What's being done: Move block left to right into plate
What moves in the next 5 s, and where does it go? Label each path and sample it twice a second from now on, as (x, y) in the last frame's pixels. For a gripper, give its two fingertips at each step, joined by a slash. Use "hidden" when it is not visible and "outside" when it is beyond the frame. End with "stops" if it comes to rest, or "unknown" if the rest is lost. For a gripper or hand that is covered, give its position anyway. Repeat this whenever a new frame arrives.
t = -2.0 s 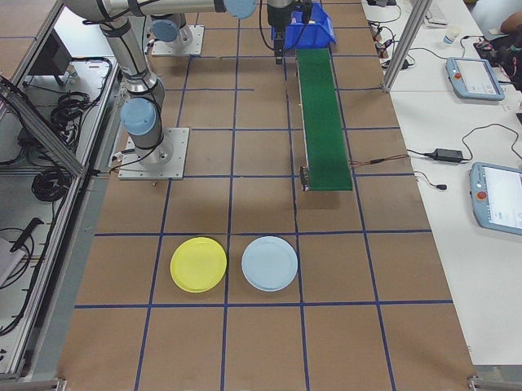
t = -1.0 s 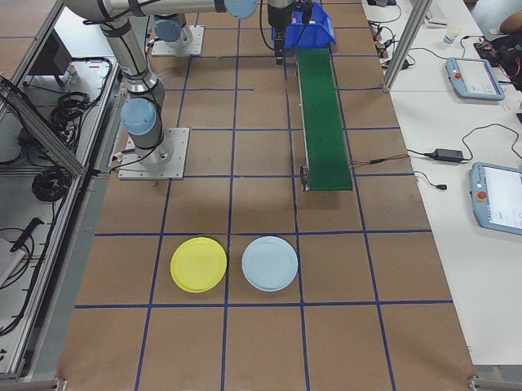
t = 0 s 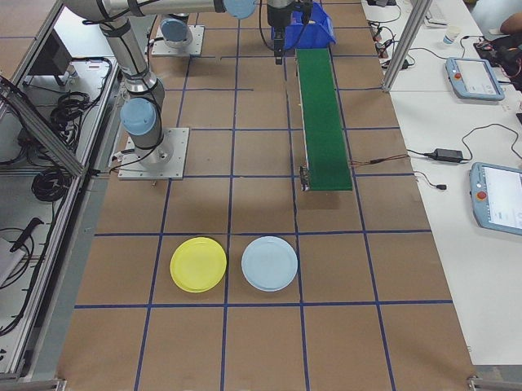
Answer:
yellow block: hidden hidden hidden hidden hidden (313, 8) (313, 17) (312, 32) (312, 47) (310, 54) (310, 59)
robot's left gripper: (312, 3)/(309, 13) (311, 12)/(307, 22) (309, 19)/(305, 28) (307, 27)/(305, 31) (309, 24)/(307, 26) (311, 9)/(310, 12) (309, 7)/(309, 10) (310, 32)/(310, 35) (309, 40)/(310, 49) (310, 36)/(312, 46) (311, 12)/(313, 23)

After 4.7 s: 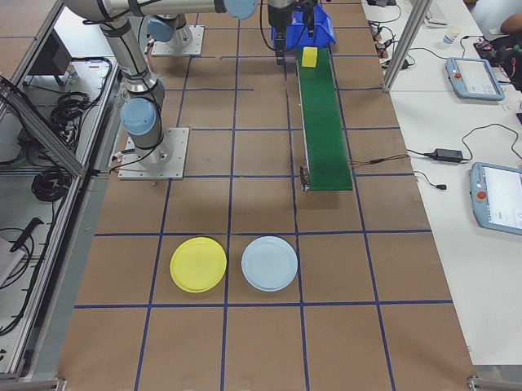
yellow block: (309, 57) (310, 61) (311, 66) (312, 70) (313, 74) (314, 79) (315, 83) (316, 88) hidden hidden hidden
purple block: hidden hidden hidden hidden hidden hidden hidden (310, 23) (311, 33) (313, 44) (314, 55)
robot's left gripper: (311, 27)/(313, 37) (308, 4)/(311, 15) (298, 9)/(302, 19) (292, 18)/(296, 27) (292, 29)/(293, 32) (296, 22)/(297, 25) (304, 11)/(305, 13) (312, 19)/(312, 22) (318, 38)/(318, 42) (316, 43)/(316, 52) (315, 36)/(316, 46)
robot's right gripper: (283, 48)/(281, 64) (293, 59)/(291, 75) (301, 75)/(299, 91) (309, 87)/(308, 105) (316, 119)/(318, 141) (315, 128)/(316, 150) (314, 126)/(314, 148) (314, 125)/(314, 147) (321, 125)/(320, 147) stops

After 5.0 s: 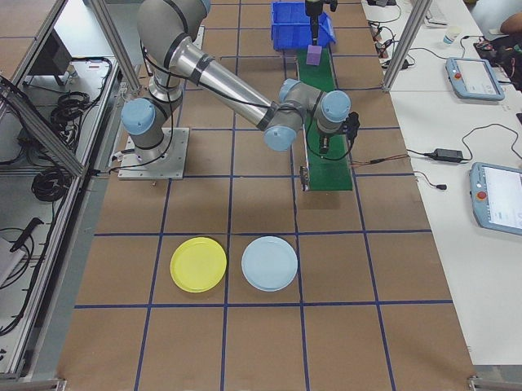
yellow block: hidden hidden (318, 119) (319, 123) (319, 128) (320, 133) (318, 136) (317, 138) (292, 165) (251, 211) (222, 237)
purple block: (314, 55) (315, 59) (315, 63) (316, 68) (317, 72) (317, 77) hidden hidden hidden (321, 102) (321, 105)
robot's left gripper: (315, 36)/(316, 46) (304, 8)/(304, 19) outside outside outside outside outside stops
robot's right gripper: (325, 125)/(323, 148) (324, 119)/(323, 142) (324, 108)/(322, 130) (324, 109)/(322, 131) (323, 111)/(322, 133) (322, 118)/(321, 137) (321, 130)/(320, 136) (320, 133)/(320, 138) (304, 150)/(303, 155) (259, 201)/(258, 207) (204, 236)/(203, 245)

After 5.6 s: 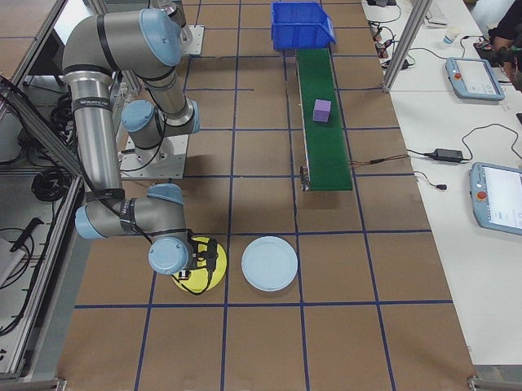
purple block: (321, 111) (322, 116) (323, 122) (324, 127) (325, 134) (326, 141) (326, 148) (325, 150) (325, 150) (315, 168) (292, 207)
robot's right gripper: (191, 240)/(189, 269) (192, 240)/(190, 269) (217, 236)/(217, 265) (278, 188)/(280, 214) (309, 136)/(309, 159) (323, 128)/(321, 150) (329, 133)/(326, 155) (331, 138)/(329, 159) (330, 145)/(328, 155) (327, 147)/(326, 156) (302, 186)/(303, 195)

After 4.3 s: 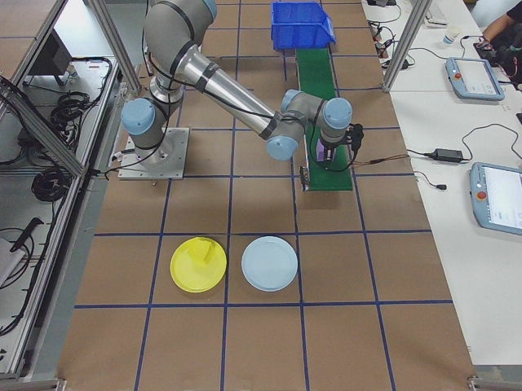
purple block: (325, 151) (302, 190) (279, 230) (274, 250) (268, 270) stops
robot's right gripper: (329, 146)/(328, 155) (316, 162)/(316, 171) (281, 220)/(283, 232) (264, 245)/(268, 273) (265, 245)/(269, 273) (268, 227)/(272, 256) (271, 173)/(273, 200) (280, 142)/(279, 166) (300, 83)/(300, 103) (299, 31)/(300, 47) (290, 24)/(289, 40)

